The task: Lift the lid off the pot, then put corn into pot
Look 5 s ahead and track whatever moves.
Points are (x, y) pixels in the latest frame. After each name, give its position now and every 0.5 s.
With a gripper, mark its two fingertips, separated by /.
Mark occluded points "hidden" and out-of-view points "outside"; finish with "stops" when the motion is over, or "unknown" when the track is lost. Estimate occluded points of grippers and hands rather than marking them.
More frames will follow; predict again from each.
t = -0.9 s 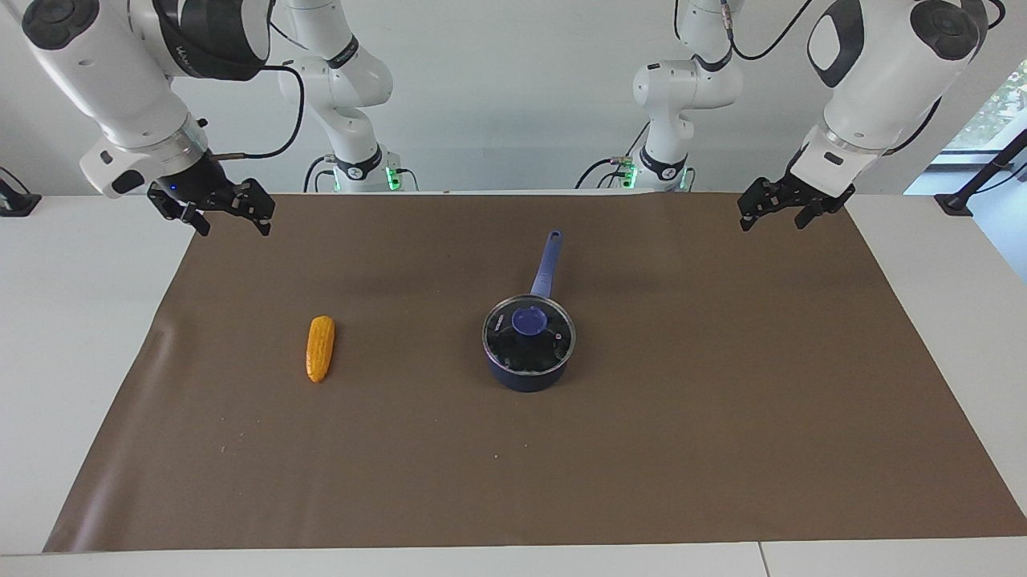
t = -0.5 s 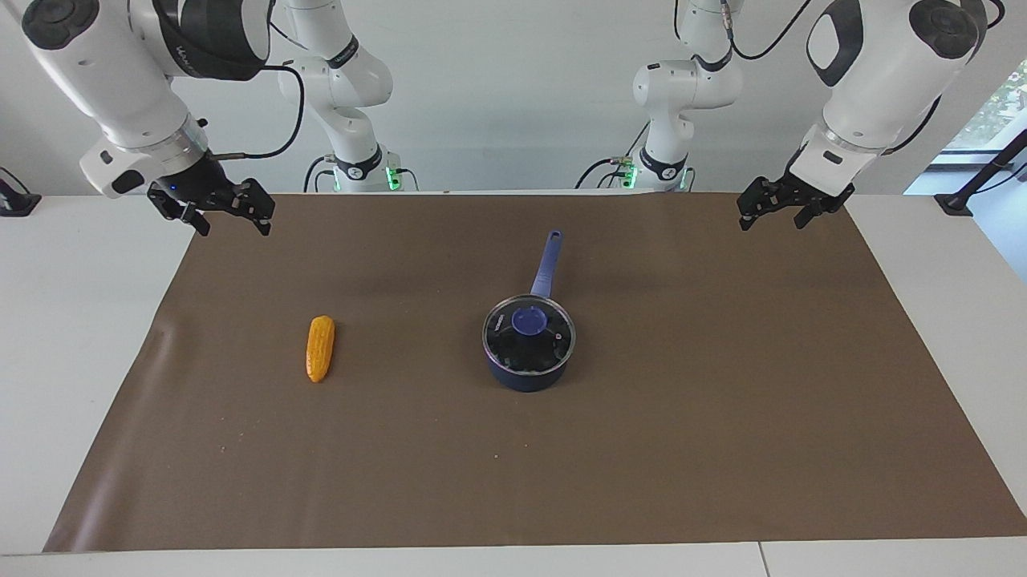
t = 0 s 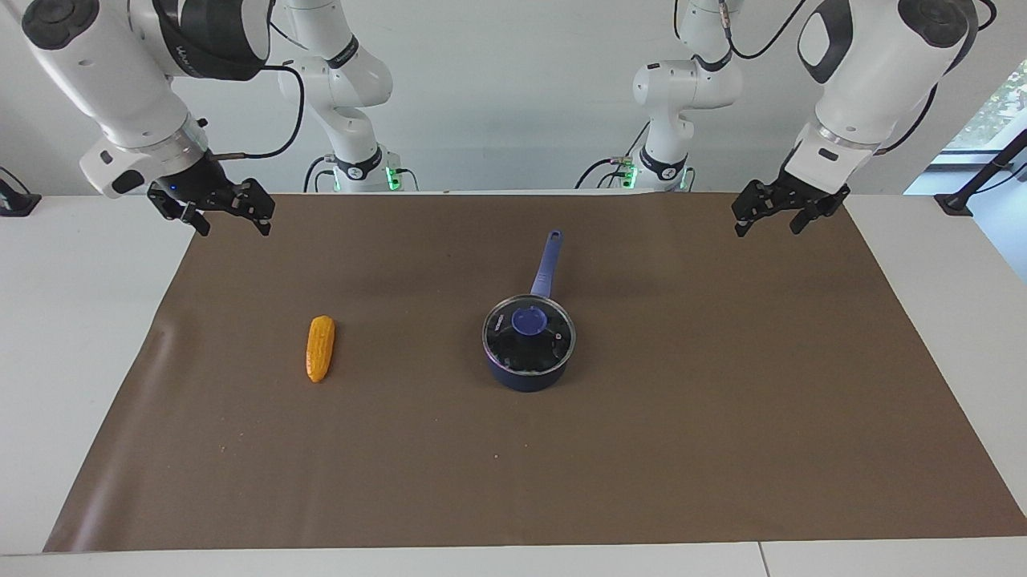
yellow corn cob: (319, 348) (319, 348) (319, 348) (319, 348) (319, 348) (330, 347) (376, 337) (389, 338) (426, 335) (501, 339) (528, 344)
glass lid with blue knob: (528, 333) (528, 333) (528, 333) (528, 333) (528, 333) (528, 333) (528, 333) (529, 330) (559, 319) (682, 326) (766, 339)
robot's left gripper: (741, 233)/(792, 230) (584, 268)/(634, 265) (507, 317)/(555, 313) (510, 322)/(558, 322) (508, 324)/(555, 324) (500, 319)/(546, 320) (507, 321)/(544, 322) (509, 322)/(542, 322) (521, 298)/(552, 299) (646, 313)/(678, 312) (782, 328)/(808, 329)
robot's right gripper: (207, 231)/(264, 231) (206, 239)/(263, 239) (285, 320)/(334, 318) (305, 339)/(350, 338) (311, 342)/(341, 341) (320, 337)/(339, 336) (378, 325)/(399, 322) (384, 327)/(405, 324) (399, 325)/(420, 323) (504, 331)/(524, 331) (520, 333)/(540, 333)

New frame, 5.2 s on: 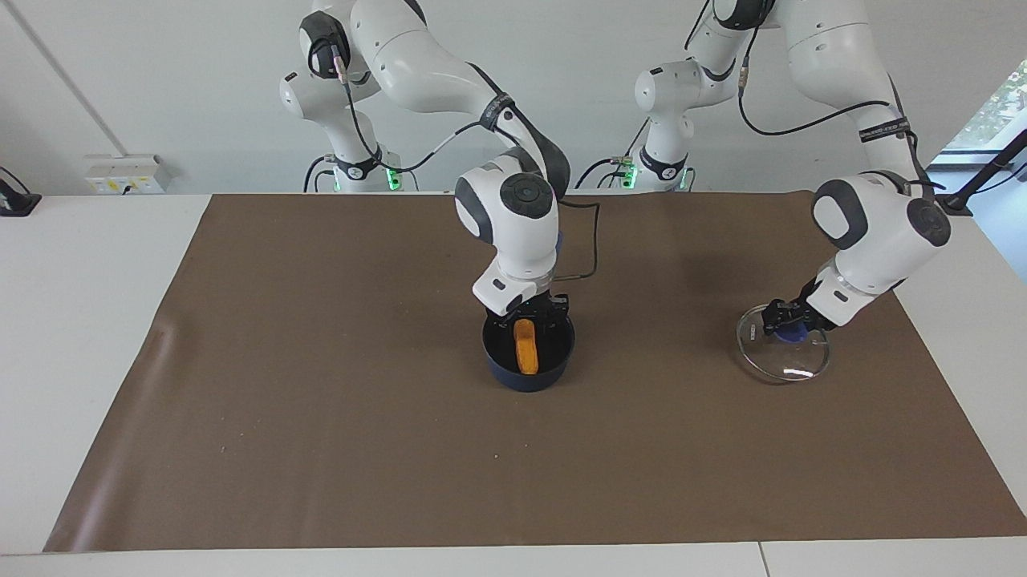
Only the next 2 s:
robot's left gripper: (768, 333)/(794, 335) (753, 334)/(789, 338) (775, 302)/(823, 311) (781, 257)/(835, 262) (776, 220)/(829, 223)
robot's right gripper: (509, 333)/(542, 333) (382, 310)/(437, 315) (227, 232)/(287, 234) (216, 236)/(274, 234) (210, 236)/(267, 234)

